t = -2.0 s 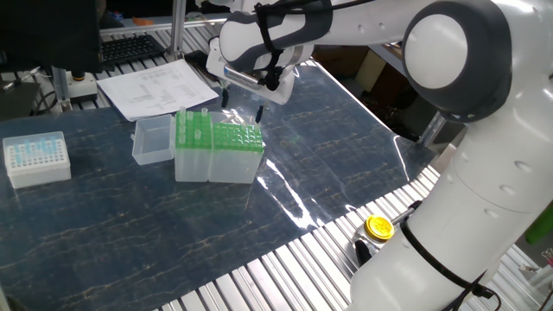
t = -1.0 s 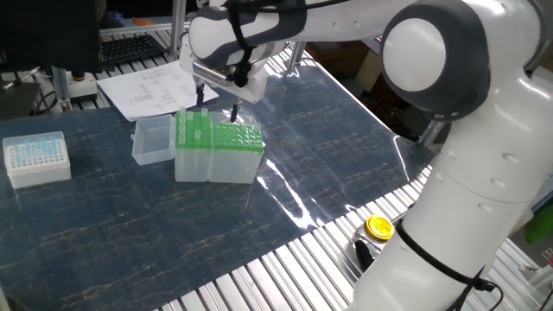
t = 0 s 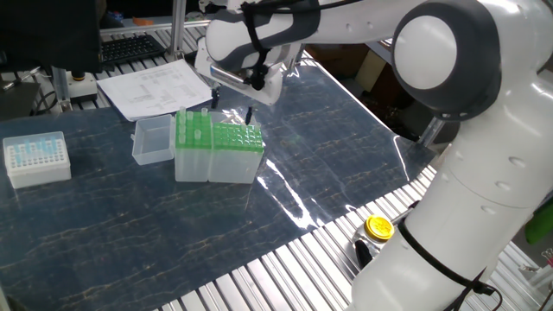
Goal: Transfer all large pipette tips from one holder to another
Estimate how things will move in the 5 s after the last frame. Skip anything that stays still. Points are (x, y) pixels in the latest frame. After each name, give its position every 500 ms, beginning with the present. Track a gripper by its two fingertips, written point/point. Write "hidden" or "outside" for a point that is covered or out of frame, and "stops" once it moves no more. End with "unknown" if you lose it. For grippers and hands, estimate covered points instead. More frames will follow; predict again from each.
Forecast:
gripper: (245, 123)/(216, 110) (250, 126)/(221, 113) (250, 128)/(221, 115) (254, 131)/(225, 118) (254, 131)/(225, 118) (254, 131)/(225, 118) (254, 131)/(225, 117) (254, 131)/(226, 117) (258, 134)/(230, 120) stops

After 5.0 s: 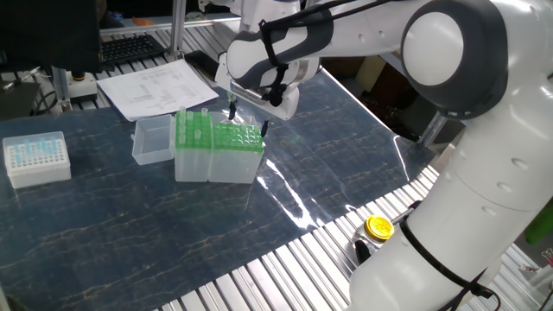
large clear pipette tip: (241, 142) (241, 142) (242, 142) (244, 142) (244, 141) (244, 137) (245, 133) (245, 125) (245, 115) (243, 108) (242, 100)
gripper: (260, 135)/(232, 121) (260, 135)/(232, 121) (260, 135)/(232, 121) (260, 135)/(232, 121) (251, 130)/(241, 125) (248, 124)/(246, 123) (250, 117)/(248, 116) (251, 109)/(248, 108) (252, 93)/(250, 91) (253, 83)/(251, 82) (251, 81)/(248, 80)

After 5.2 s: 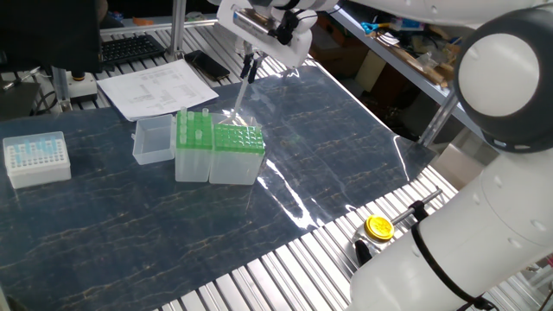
large clear pipette tip: (241, 97) (232, 97) (224, 98) (219, 98) (216, 98) (216, 100) (215, 104) (213, 108) (209, 112) stops
gripper: (247, 81)/(245, 80) (239, 82)/(237, 81) (232, 81)/(230, 80) (225, 82)/(223, 80) (223, 82)/(221, 80) (223, 83)/(221, 81) (224, 88)/(222, 86) (220, 92)/(218, 91) (215, 98)/(213, 96) stops

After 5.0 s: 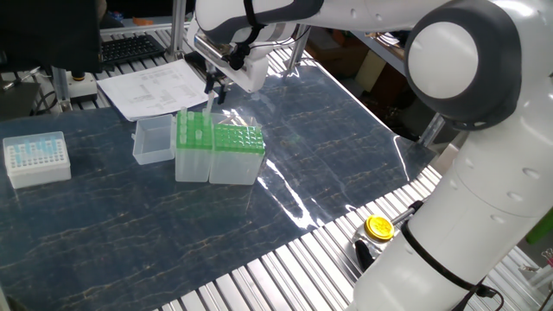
large clear pipette tip: (208, 112) (203, 125) stops
gripper: (215, 99)/(213, 98) (215, 99)/(213, 98) (225, 108)/(203, 89) (235, 111)/(208, 93) (245, 112)/(214, 97) (259, 115)/(226, 105) (268, 120)/(236, 114) (271, 124)/(239, 121) (273, 127)/(242, 124) (275, 130)/(244, 128) (276, 132)/(245, 130)

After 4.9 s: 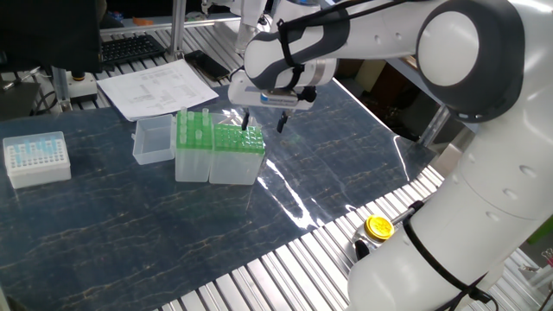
large clear pipette tip: (254, 144) (254, 144) (254, 144) (254, 144) (255, 145) (256, 145) (257, 145) (257, 143) (257, 133) (259, 121) (260, 110)
gripper: (276, 132)/(245, 130) (276, 133)/(245, 132) (275, 133)/(245, 132) (275, 134)/(244, 132) (275, 134)/(244, 132) (275, 134)/(244, 132) (275, 134)/(244, 132) (261, 131)/(258, 131) (262, 118)/(259, 117) (265, 105)/(263, 104) (267, 96)/(264, 95)

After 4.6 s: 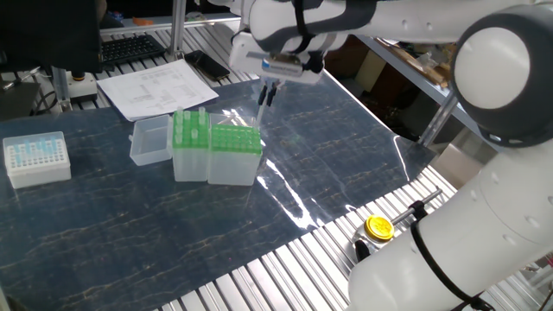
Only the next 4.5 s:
large clear pipette tip: (259, 118) (260, 108) (260, 100) (256, 99) (250, 98) (242, 97) (234, 99) (231, 100) (223, 103) (218, 106)
gripper: (265, 105)/(263, 104) (267, 96)/(264, 95) (268, 85)/(265, 85) (266, 85)/(263, 85) (258, 86)/(256, 84) (250, 87)/(247, 85) (242, 87)/(240, 86) (238, 88)/(236, 86) (231, 90)/(229, 88) (225, 92)/(223, 90)

